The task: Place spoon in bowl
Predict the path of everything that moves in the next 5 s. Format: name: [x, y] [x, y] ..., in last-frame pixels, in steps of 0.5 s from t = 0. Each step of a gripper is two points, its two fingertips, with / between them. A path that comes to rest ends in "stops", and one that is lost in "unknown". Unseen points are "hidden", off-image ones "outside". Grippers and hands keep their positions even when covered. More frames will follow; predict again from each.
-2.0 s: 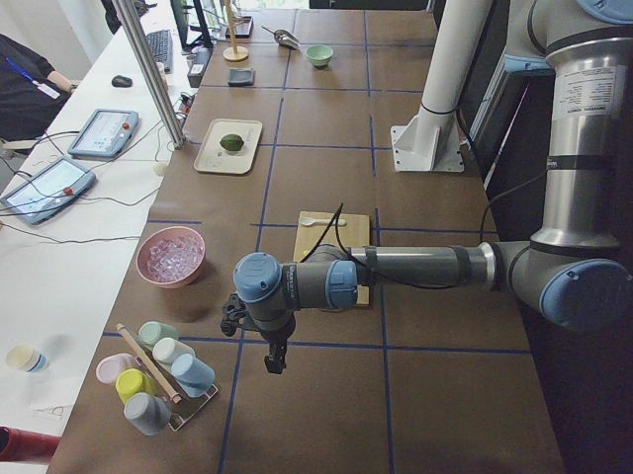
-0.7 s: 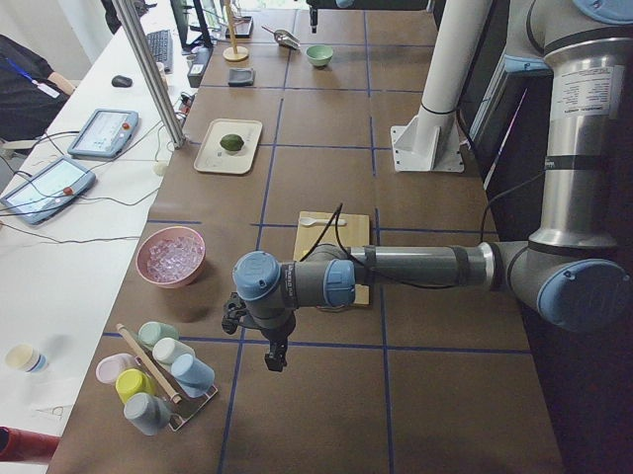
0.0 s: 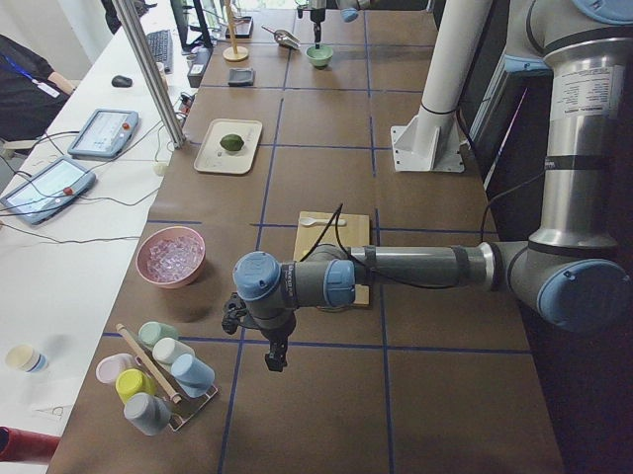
green bowl: [319, 56] [319, 56] [317, 63] [312, 75] [316, 104] [321, 131] [323, 139] stops
robot's left gripper: [283, 365]/[292, 329] [284, 365]/[292, 329] [285, 366]/[293, 330] [286, 366]/[294, 330] [286, 366]/[294, 330] [287, 366]/[295, 330] [287, 366]/[295, 330] [287, 366]/[295, 330] [282, 358]/[291, 324] [264, 348]/[278, 316] [258, 345]/[273, 312]
robot's right gripper: [316, 49]/[314, 42] [317, 48]/[317, 47] [314, 48]/[314, 48] [311, 67]/[311, 66] [314, 98]/[314, 97] [326, 124]/[326, 123] [327, 131]/[327, 130] [326, 131]/[328, 127] [310, 110]/[314, 100] [295, 74]/[295, 63] [299, 38]/[294, 29]

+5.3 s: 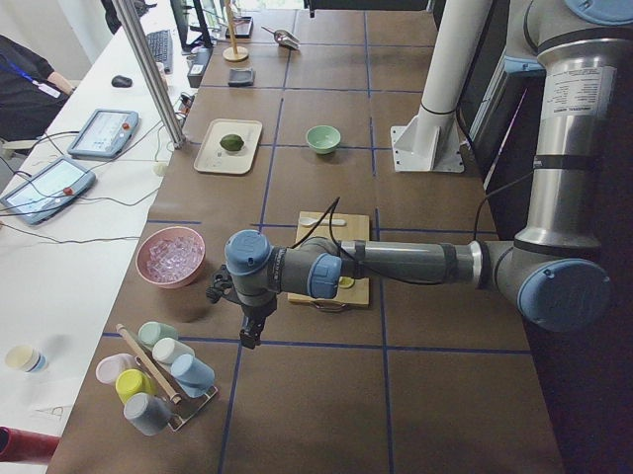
white spoon: [321, 222] hidden hidden [321, 222] [321, 222] [321, 222] [321, 222] [321, 222] [321, 219] [320, 210] [318, 179]
robot's left gripper: [257, 343]/[272, 311] [253, 321]/[269, 292] [273, 272]/[282, 246] [294, 247]/[298, 224] [309, 240]/[312, 219] [317, 234]/[320, 214] [324, 235]/[327, 216] [325, 230]/[327, 220] [326, 226]/[326, 222] [325, 220]/[326, 216] [320, 183]/[321, 180]
robot's right gripper: [310, 18]/[304, 10] [319, 9]/[315, 1] stops

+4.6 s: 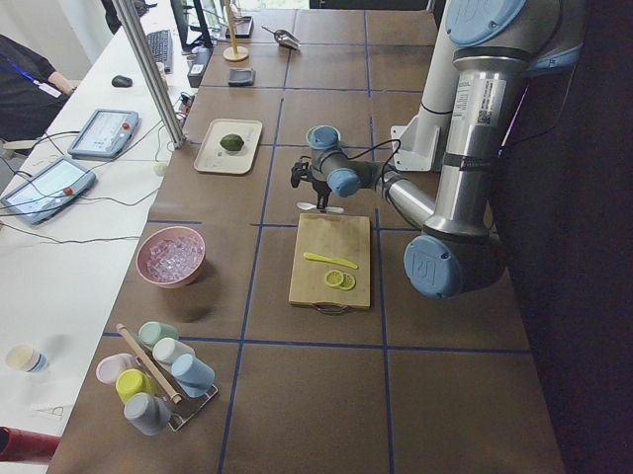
white spoon: [319, 207] [317, 168] [322, 155] [328, 146] [332, 140] stops
robot's left gripper: [323, 213]/[324, 209] [320, 172]/[321, 169] [323, 145]/[324, 142] [329, 136]/[330, 133] [333, 141]/[337, 127] [332, 144]/[337, 127] [312, 170]/[321, 153] [282, 217]/[294, 198] [273, 278]/[284, 250] [284, 337]/[291, 303] [292, 342]/[298, 307]

